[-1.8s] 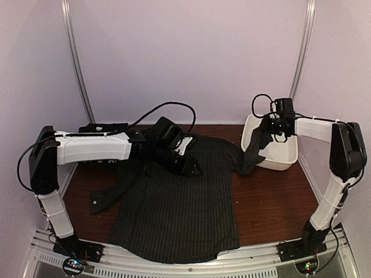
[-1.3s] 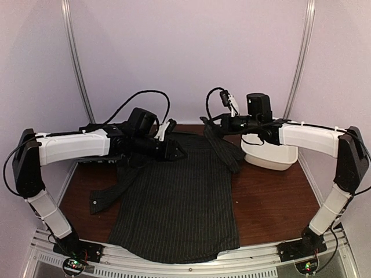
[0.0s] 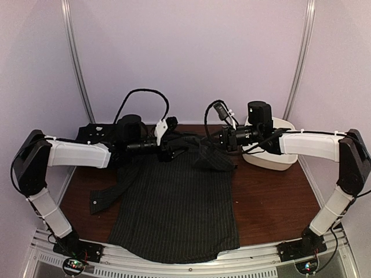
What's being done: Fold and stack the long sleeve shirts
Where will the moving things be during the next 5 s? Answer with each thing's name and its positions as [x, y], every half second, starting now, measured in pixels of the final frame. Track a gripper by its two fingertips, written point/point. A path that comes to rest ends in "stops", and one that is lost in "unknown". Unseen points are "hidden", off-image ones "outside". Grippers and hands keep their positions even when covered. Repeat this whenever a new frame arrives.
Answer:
white plastic tub: [269, 142] [269, 142] [269, 142] [269, 142] [269, 142] [269, 142] [270, 142] [273, 142] [277, 142] stops
robot's left gripper: [183, 136]/[188, 149] [190, 134]/[194, 148] [192, 143]/[193, 146] [180, 131]/[180, 131] [150, 108]/[150, 108] [145, 116]/[145, 117] [144, 131]/[145, 131] [158, 140]/[158, 140] [164, 131]/[165, 131] stops
robot's right gripper: [201, 142]/[201, 142] [202, 144]/[202, 144] [202, 145]/[202, 145] [206, 140]/[211, 137] [225, 143]/[236, 143] [221, 157]/[232, 158] [217, 154]/[223, 155] [226, 148]/[226, 148] [235, 154]/[237, 154] [223, 142]/[233, 144] [217, 143]/[220, 144]

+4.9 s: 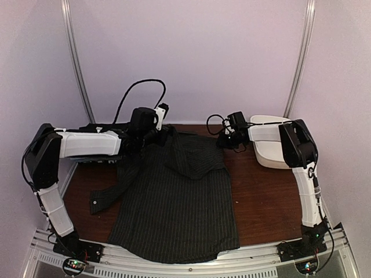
dark pinstriped long sleeve shirt: [171, 197] [179, 191] [179, 191] [179, 191] [179, 191] [179, 191] [179, 190] [177, 189] [174, 189] [171, 188] [169, 188]
robot's left gripper: [164, 129]/[164, 129] [167, 113]/[168, 114] [170, 116]/[170, 117] [169, 116]/[170, 116] [168, 120]/[169, 120] [168, 119]/[168, 119] [168, 113]/[169, 113] [165, 97]/[165, 98] [152, 94]/[153, 95] [136, 93]/[136, 93] [129, 94]/[130, 94]
robot's right gripper: [217, 144]/[221, 144] [220, 134]/[222, 134] [223, 136]/[233, 137] [232, 174]/[244, 174] [242, 210]/[254, 211] [245, 226]/[252, 228] [248, 224]/[248, 224] [240, 225]/[240, 225] [220, 222]/[220, 222] [208, 222]/[208, 222] [201, 228]/[201, 228]

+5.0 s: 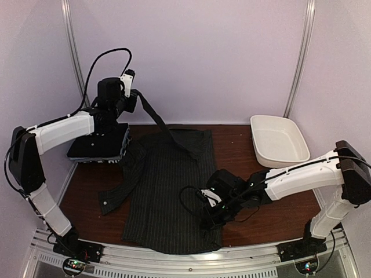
robot's left gripper: [129, 93]/[129, 94] [126, 91]/[126, 91] [124, 91]/[124, 91] [123, 90]/[124, 90] [125, 91]/[125, 91] [125, 98]/[126, 98] [122, 106]/[123, 106] [120, 120]/[120, 120] [118, 130]/[118, 130] [137, 128]/[138, 128] [184, 147]/[184, 147]
robot's right gripper: [201, 228]/[201, 228] [196, 227]/[196, 227] [198, 235]/[198, 235] [191, 232]/[191, 232] [187, 234]/[192, 232] [202, 159]/[208, 161] [195, 140]/[198, 141] [193, 139]/[195, 140] [193, 142]/[194, 142] [194, 137]/[196, 138] [214, 123]/[217, 124]

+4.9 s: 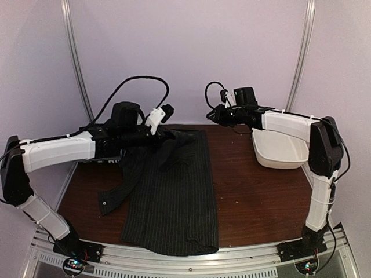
robot's left gripper: [173, 134]/[173, 135] [199, 176]/[200, 178] [192, 183]/[195, 191] [195, 183]/[199, 191] [189, 194]/[195, 198] [193, 202]/[198, 205] [215, 211]/[219, 215] [215, 201]/[220, 206] [172, 183]/[179, 183] [163, 179]/[170, 177] [168, 180]/[174, 178]
robot's right gripper: [208, 117]/[211, 118] [220, 145]/[224, 146] [214, 169]/[220, 169] [214, 180]/[222, 180] [217, 181]/[225, 181] [218, 183]/[226, 183] [226, 183]/[235, 183] [226, 189]/[235, 187] [226, 202]/[235, 199] [223, 209]/[232, 207] [222, 211]/[227, 210]

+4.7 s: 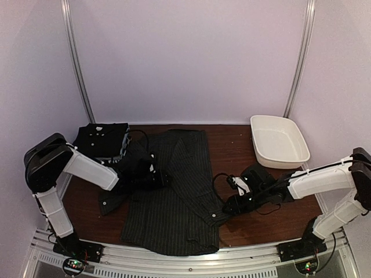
dark pinstriped long sleeve shirt: [168, 194] [168, 194] [168, 194] [168, 194] [168, 194] [168, 194] [168, 194] [168, 194] [168, 194] [173, 191] [183, 187]
robot's left gripper: [165, 180]/[172, 178] [169, 179]/[173, 177] [168, 175]/[169, 175] [167, 174]/[167, 174] [162, 176]/[168, 174] [155, 165]/[161, 163] [142, 166]/[148, 164] [136, 171]/[143, 170] [137, 176]/[143, 175] [148, 199]/[154, 200] [165, 215]/[171, 216]
robot's right gripper: [222, 211]/[230, 210] [223, 212]/[224, 212] [219, 213]/[219, 213] [210, 221]/[210, 221] [210, 221]/[215, 221] [200, 198]/[207, 196] [203, 158]/[212, 158] [204, 152]/[211, 153] [205, 150]/[208, 151] [212, 149]/[212, 149] [225, 146]/[225, 146]

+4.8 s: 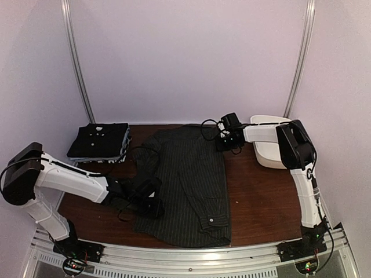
dark pinstriped long sleeve shirt: [181, 187] [187, 186] [192, 186] [192, 186] [192, 186] [192, 186] [192, 186] [192, 186] [193, 185] stops
robot's left gripper: [158, 212]/[164, 213] [163, 217]/[171, 218] [127, 179]/[139, 177] [111, 182]/[121, 179] [116, 187]/[126, 185] [120, 187]/[129, 185] [118, 185]/[126, 183] [125, 182]/[128, 182] [137, 162]/[137, 162] [155, 158]/[155, 158] [166, 160]/[166, 160]
robot's right gripper: [220, 147]/[220, 147] [229, 147]/[234, 147] [228, 132]/[239, 132] [216, 131]/[229, 129] [193, 148]/[207, 145] [186, 142]/[201, 141] [188, 152]/[204, 150] [190, 156]/[206, 154] [178, 153]/[194, 151] [163, 164]/[178, 162] [160, 167]/[175, 168]

